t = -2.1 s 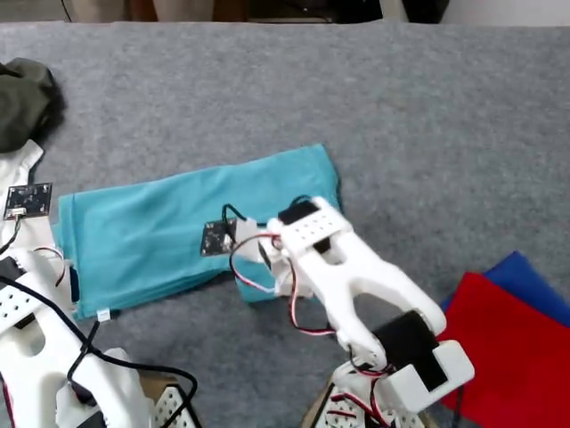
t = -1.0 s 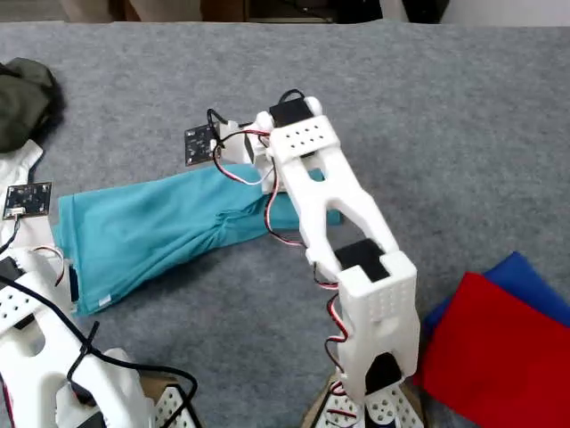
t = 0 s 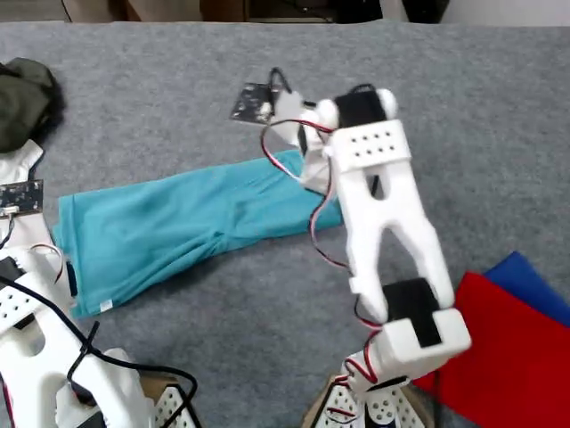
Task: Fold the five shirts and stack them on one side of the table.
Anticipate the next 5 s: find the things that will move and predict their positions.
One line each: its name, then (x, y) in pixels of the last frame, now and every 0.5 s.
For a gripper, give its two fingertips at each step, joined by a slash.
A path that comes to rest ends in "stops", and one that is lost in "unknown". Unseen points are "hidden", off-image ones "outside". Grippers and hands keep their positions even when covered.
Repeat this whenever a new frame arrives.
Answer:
teal shirt: (183, 223) (183, 223) (183, 222) (183, 221) (183, 221) (183, 220) (183, 220) (183, 220) (183, 220) (182, 221) (195, 213)
left gripper: (75, 299)/(63, 302) (85, 291)/(73, 296) (88, 291)/(76, 296) (89, 292)/(77, 297) (90, 287)/(73, 294) (91, 281)/(69, 291) (97, 253)/(61, 264) (90, 231)/(54, 241) (85, 231)/(52, 239) (79, 236)/(65, 239) (117, 216)/(108, 219)
right gripper: (309, 186)/(317, 188) (306, 206)/(315, 210) (299, 197)/(307, 201) (290, 182)/(298, 185) (295, 157)/(304, 161) (299, 132)/(309, 138) (323, 146)/(334, 154) (335, 159)/(348, 171) (337, 160)/(351, 173) (337, 160)/(351, 173) (398, 160)/(412, 170)

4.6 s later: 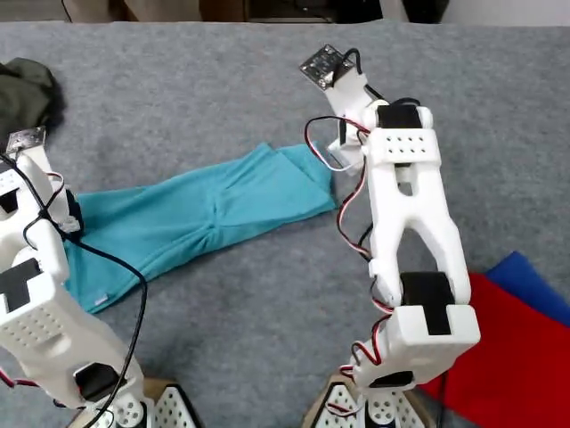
teal shirt: (182, 221) (199, 211) (217, 203) (243, 200) (264, 199) (268, 204) (271, 209) stops
left gripper: (77, 236)/(68, 239) (127, 212)/(118, 214) (181, 190)/(172, 191) (255, 182)/(246, 181) (306, 173)/(296, 171) (267, 163)/(252, 162) (228, 153)/(208, 153) (165, 162)/(148, 163) (150, 196)/(133, 200) (158, 212)/(142, 217) (159, 214)/(142, 219)
right gripper: (337, 160)/(351, 173) (413, 160)/(427, 169) (475, 160)/(489, 166) (480, 160)/(494, 166) (477, 160)/(492, 166) (446, 158)/(460, 165) (414, 157)/(429, 164) (355, 159)/(370, 166) (315, 165)/(331, 170) (307, 167)/(321, 170) (308, 167)/(317, 168)

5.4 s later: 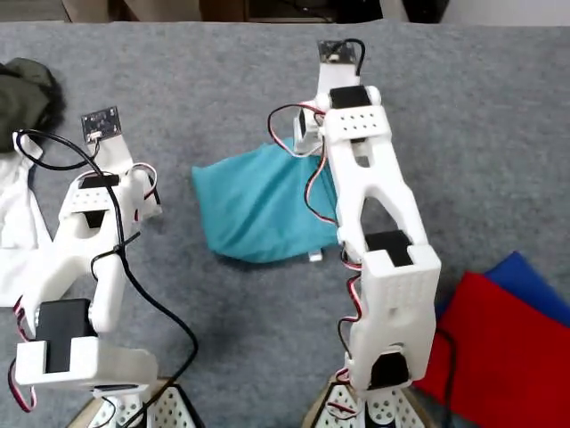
teal shirt: (271, 201) (267, 192) stops
left gripper: (159, 214)/(142, 219) (159, 214)/(142, 219) (159, 214)/(142, 219) (185, 200)/(164, 209) (208, 191)/(184, 201) (222, 191)/(202, 200) (216, 202)/(204, 205) (208, 185)/(196, 188) (214, 211)/(201, 215) (219, 244)/(207, 247) (221, 259)/(210, 259)
right gripper: (305, 153)/(313, 153) (285, 143)/(293, 143) (280, 133)/(289, 133) (295, 125)/(305, 127) (305, 146)/(316, 151) (308, 201)/(319, 205) (316, 209)/(327, 213) (319, 194)/(331, 198) (294, 156)/(306, 160) (288, 149)/(298, 152) (301, 159)/(311, 160)

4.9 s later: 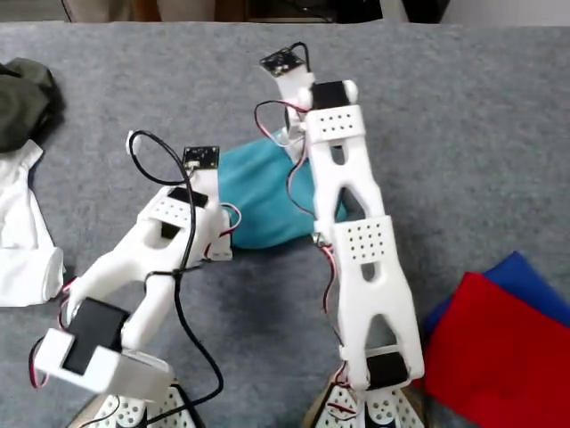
left gripper: (221, 258)/(210, 259) (222, 254)/(211, 254) (220, 233)/(208, 236) (221, 221)/(206, 225) (223, 212)/(206, 217) (207, 194)/(184, 201) (193, 181)/(164, 191) (197, 180)/(163, 192) (200, 182)/(166, 194) (201, 182)/(169, 194) (205, 182)/(191, 188)
right gripper: (295, 160)/(305, 161) (290, 144)/(301, 148) (285, 138)/(296, 142) (296, 134)/(308, 138) (310, 129)/(323, 134) (334, 138)/(351, 142) (344, 167)/(365, 167) (330, 199)/(351, 193) (309, 192)/(338, 190) (311, 199)/(334, 201) (318, 199)/(331, 201)

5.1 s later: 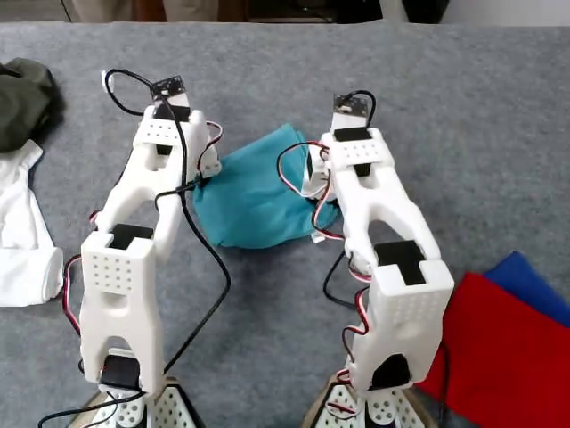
teal shirt: (266, 191) (275, 179) (296, 163) (366, 175) (450, 236) (486, 294) (521, 352) (519, 353) (516, 352) (512, 348) (511, 348)
left gripper: (206, 182)/(196, 186) (207, 171)/(198, 175) (223, 155)/(214, 158) (295, 162)/(285, 163) (386, 214)/(375, 212) (433, 259)/(420, 257) (481, 304)/(466, 302) (485, 297)/(462, 302) (445, 249)/(419, 254) (375, 173)/(350, 175) (238, 129)/(212, 137)
right gripper: (320, 199)/(330, 201) (329, 177)/(339, 179) (354, 157)/(364, 159) (430, 178)/(439, 183) (501, 227)/(509, 235) outside outside outside outside outside (405, 242)/(419, 251)

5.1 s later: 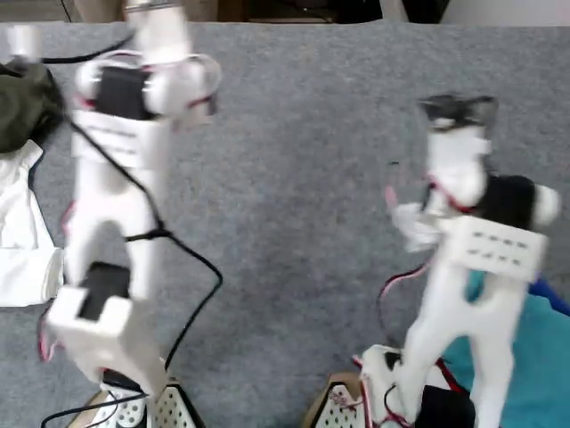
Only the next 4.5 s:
white shirt: (18, 234) (18, 234) (18, 234) (17, 231) (47, 192) (142, 177) (235, 194) (232, 200) (231, 200) (227, 196)
left gripper: (208, 122)/(181, 131) (20, 194)/(0, 207) outside outside (68, 148)/(58, 152) (166, 148)/(155, 152) (279, 147)/(247, 154) (120, 181)/(83, 194) (36, 257)/(9, 277) (26, 273)/(0, 295)
right gripper: (405, 242)/(419, 251) (289, 206)/(303, 211) (225, 201)/(240, 210) (228, 207)/(243, 218) (265, 195)/(279, 206) (329, 181)/(344, 193) (384, 177)/(400, 185) (298, 174)/(315, 183) (240, 188)/(254, 193) (240, 175)/(248, 176)

